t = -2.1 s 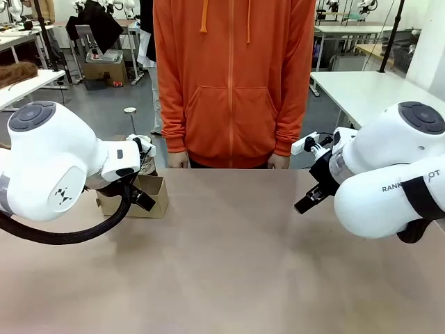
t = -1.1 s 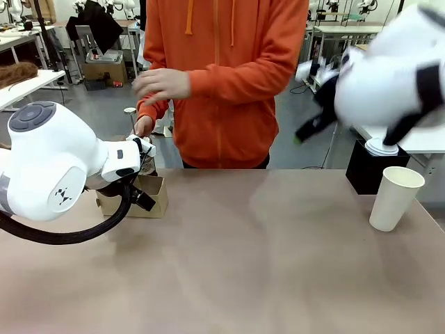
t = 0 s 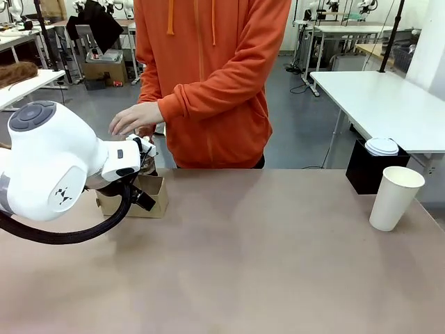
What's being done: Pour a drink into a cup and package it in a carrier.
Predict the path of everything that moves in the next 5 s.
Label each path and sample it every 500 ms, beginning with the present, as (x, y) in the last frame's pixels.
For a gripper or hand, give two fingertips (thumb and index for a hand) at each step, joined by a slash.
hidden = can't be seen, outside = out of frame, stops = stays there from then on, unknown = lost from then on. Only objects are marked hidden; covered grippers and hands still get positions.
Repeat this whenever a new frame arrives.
glass French press: (140, 154) (140, 154) (140, 154) (140, 154) (140, 154) (141, 149) (141, 120) (146, 88) (155, 96) (171, 96) (189, 96)
white paper cup: (394, 199) (394, 199) (394, 199) (394, 199) (394, 199) (394, 199) (394, 199) (394, 199) (394, 197) (393, 190) (354, 176)
hand on the left: (140, 132)/(140, 142) (140, 132)/(141, 142) (140, 132)/(141, 142) (140, 132)/(141, 142) (141, 133)/(142, 143) (141, 127)/(142, 137) (139, 97)/(141, 107) (141, 63)/(142, 74) (147, 69)/(148, 79) (163, 68)/(163, 79) (180, 68)/(179, 80)
hand on the right: (127, 127)/(110, 131) (129, 133)/(112, 134) (130, 138)/(115, 137) (132, 141)/(116, 138) (134, 142)/(118, 137) (130, 127)/(116, 125) (130, 91)/(117, 90) (136, 55)/(123, 52) (147, 61)/(133, 60) (168, 62)/(154, 58) (192, 62)/(179, 57)
robot's right gripper: outside (444, 146)/outside outside (437, 171)/outside (428, 182)/(437, 198) (412, 189)/(419, 205) (400, 190)/(405, 205) (388, 189)/(392, 205) (382, 190)/(386, 202) (383, 187)/(387, 199) (345, 161)/(348, 172)

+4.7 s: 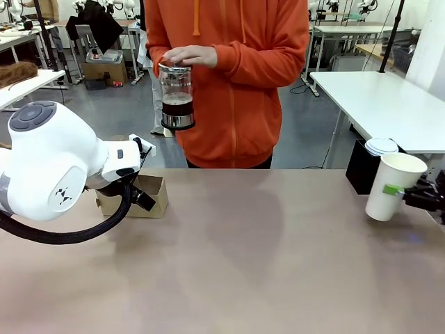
glass French press: (177, 96) (197, 96) (220, 100) (243, 108) (252, 116) (252, 121) (254, 120) (257, 119) (258, 119) (256, 122) (214, 132)
white paper cup: (393, 186) (328, 169) (293, 161) (281, 160) stops
hand on the left: (170, 68)/(170, 79) (188, 69)/(186, 81) (210, 73)/(208, 85) (233, 78)/(232, 92) (248, 87)/(246, 99) (261, 91)/(256, 103) (267, 90)/(262, 103) (273, 89)/(268, 104) (275, 89)/(270, 103) (265, 92)/(260, 105) (218, 105)/(214, 116)
hand on the right: (176, 62)/(163, 58) (203, 62)/(191, 57) (225, 63)/(221, 63) (243, 66)/(252, 74) (257, 78)/(272, 90) (264, 94)/(280, 107) (269, 97)/(285, 111) (273, 99)/(290, 115) (274, 99)/(291, 115) (268, 98)/(286, 110) (221, 106)/(225, 112)
robot's right gripper: (381, 177)/(384, 189) (315, 156)/(315, 166) (277, 153)/(271, 162) stops

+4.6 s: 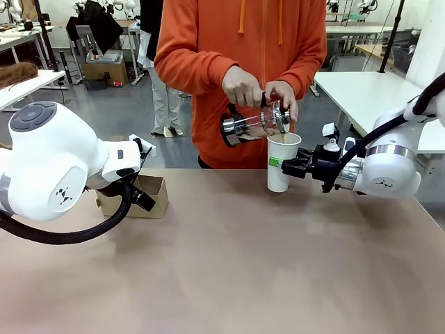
glass French press: (255, 123) (203, 134) (151, 147) (131, 156) stops
white plastic lid: hidden hidden hidden hidden hidden hidden hidden (362, 103) (284, 137) (285, 140) (286, 142)
hand on the left: (263, 93)/(258, 105) (206, 108)/(204, 119) (154, 123)/(153, 133) (141, 131)/(140, 141) (157, 155)/(155, 164) (193, 159)/(192, 176) (232, 157)/(232, 184) (264, 154)/(266, 191) (269, 146)/(274, 189) (269, 147)/(277, 183) (254, 149)/(260, 180)
hand on the right: (266, 97)/(285, 109) (210, 108)/(210, 112) (157, 119)/(142, 118) (143, 127)/(126, 126) (222, 136)/(221, 146) (280, 124)/(290, 136) (326, 107)/(346, 116) (345, 101)/(368, 109) (273, 130)/(271, 143) (267, 135)/(270, 150) (268, 140)/(271, 153)

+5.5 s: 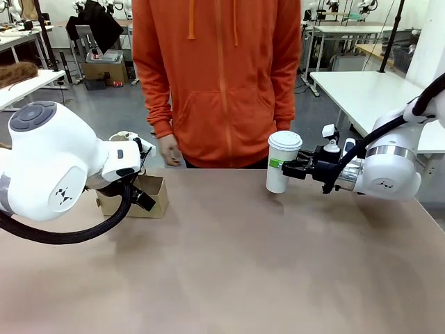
glass French press: (129, 157) (129, 157) (150, 154) (242, 132) (312, 114) (340, 91) (347, 72) (358, 62) (375, 63) hidden hidden
white paper cup: (281, 164) (284, 151) (307, 94) (314, 86) stops
white plastic lid: (285, 140) (289, 126) (314, 60) (320, 49) stops
hand on the left: (178, 154)/(179, 165) (128, 132)/(121, 139) (154, 129)/(147, 136) (233, 113)/(230, 123) (298, 99)/(298, 109) outside outside outside outside outside outside
hand on the right: (275, 151)/(279, 160) (269, 151)/(272, 161) (278, 148)/(277, 156) (281, 138)/(279, 146) outside outside outside outside outside outside outside
robot's left gripper: (152, 209)/(129, 193) (152, 209)/(129, 193) (152, 209)/(129, 193) (152, 209)/(129, 193) (152, 208)/(129, 193) (152, 208)/(129, 193) (152, 208)/(129, 193) (147, 198)/(122, 185) (116, 150)/(84, 144) (138, 146)/(107, 144) (128, 149)/(122, 149)
robot's right gripper: (276, 155)/(270, 162) (280, 140)/(273, 147) (301, 78)/(296, 81) (304, 79)/(299, 83) stops

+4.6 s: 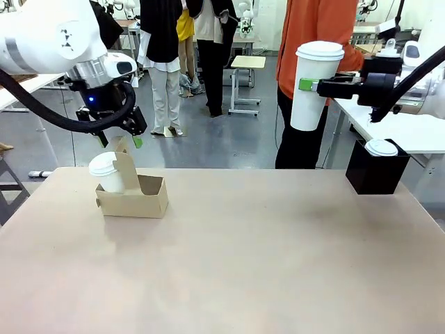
white paper cup: (314, 87) (314, 87) (314, 87) (314, 87) (314, 87) (314, 87) (314, 86) (314, 86) (312, 89) (302, 102) (289, 118)
white plastic lid: (321, 50) (321, 50) (321, 50) (321, 50) (321, 50) (321, 50) (321, 49) (321, 49) (319, 52) (309, 66) (296, 84)
brown cardboard cup carrier: (132, 189) (132, 189) (132, 189) (134, 188) (134, 183) (157, 206) (184, 232) (196, 242) stops
white paper cup with lid: (111, 180) (111, 180) (111, 180) (113, 179) (112, 173) (134, 194) (160, 220) (174, 230) stops
hand on the left: outside outside outside outside outside outside (328, 113)/(324, 121) (333, 115)/(327, 121) (326, 112)/(320, 118) (298, 105)/(295, 111) (273, 99)/(270, 105)
robot's left gripper: (137, 148)/(114, 147) (128, 149)/(119, 149) (125, 152)/(122, 151) (127, 150)/(126, 150) (126, 144)/(126, 144) (146, 146)/(145, 146) (180, 190)/(179, 190) (194, 203)/(193, 203) (195, 202)/(194, 202) (204, 193)/(182, 192) (181, 154)/(152, 149)
robot's right gripper: (304, 79)/(299, 83) (304, 79)/(299, 83) (304, 79)/(299, 83) (304, 79)/(299, 83) (304, 79)/(299, 83) (304, 79)/(299, 83) (304, 79)/(299, 83) (304, 79)/(299, 83) (304, 79)/(299, 83) (303, 81)/(298, 84) (279, 110)/(280, 113)

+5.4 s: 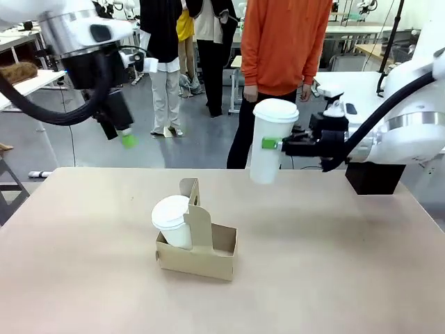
white paper cup: (270, 143) (257, 161) (251, 169) (236, 188) (227, 205) (224, 219) (222, 230) (222, 232) stops
white plastic lid: (276, 110) (261, 131) (256, 137) (240, 156) (229, 174) (225, 193) (223, 207) (222, 210) stops
hand on the left: (257, 96)/(253, 102) (221, 95)/(218, 102) (211, 97)/(208, 104) (213, 103)/(210, 109) (212, 110)/(210, 116) (203, 121)/(201, 127) (196, 132)/(193, 138) (201, 140)/(198, 147) (203, 149)/(199, 156) (193, 160)/(189, 167) (183, 170)/(178, 177)
hand on the right: (302, 96)/(302, 102) (272, 96)/(272, 102) (262, 100)/(262, 105) (266, 109)/(266, 114) (270, 115)/(270, 120) (264, 120)/(264, 126) (260, 129)/(260, 135) (272, 143)/(271, 149) (280, 155)/(280, 161) (275, 159)/(277, 166) (270, 163)/(274, 170)
robot's left gripper: (128, 147)/(115, 138) (114, 155)/(112, 143) (112, 153)/(112, 142) (88, 173)/(99, 161) (78, 194)/(96, 179) (78, 190)/(96, 174) stops
robot's right gripper: (256, 135)/(260, 145) (243, 152)/(248, 164) (239, 154)/(245, 167) (218, 180)/(226, 193) (210, 193)/(218, 208) (207, 208)/(214, 227) (206, 222)/(214, 242) (208, 221)/(218, 245) (231, 205)/(240, 229) (301, 182)/(307, 202) (328, 178)/(331, 194)

